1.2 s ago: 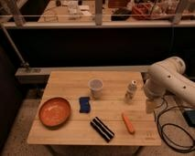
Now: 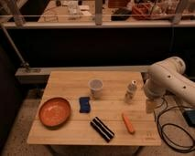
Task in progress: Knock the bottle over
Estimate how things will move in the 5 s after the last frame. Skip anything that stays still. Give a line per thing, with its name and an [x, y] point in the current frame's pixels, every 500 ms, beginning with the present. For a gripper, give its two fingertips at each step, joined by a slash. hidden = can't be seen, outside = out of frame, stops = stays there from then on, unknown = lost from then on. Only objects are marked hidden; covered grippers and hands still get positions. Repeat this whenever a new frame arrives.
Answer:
robot's right gripper: [149, 114]/[143, 92] [148, 110]/[143, 92] [147, 106]/[143, 91] [146, 100]/[144, 92] [144, 95]/[143, 93] [143, 94]/[143, 93] [142, 94]/[142, 92] [141, 93]/[141, 91] [140, 92]/[140, 91] [139, 92]/[139, 90] [138, 91]/[138, 89]

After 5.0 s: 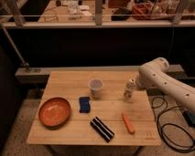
small white bottle: [129, 91] [128, 90] [127, 89] [125, 88] [124, 88] [122, 87] [119, 88] [115, 83] [111, 80] stops
robot's right gripper: [138, 91]/[138, 89] [136, 90]/[136, 89] [135, 89]/[135, 88] [133, 88]/[133, 87] [132, 87]/[132, 86] [130, 87]/[130, 85] [128, 87]/[128, 85] [126, 86]/[126, 84] [125, 84]/[125, 83] [124, 83]/[124, 82] [123, 82]/[123, 80]

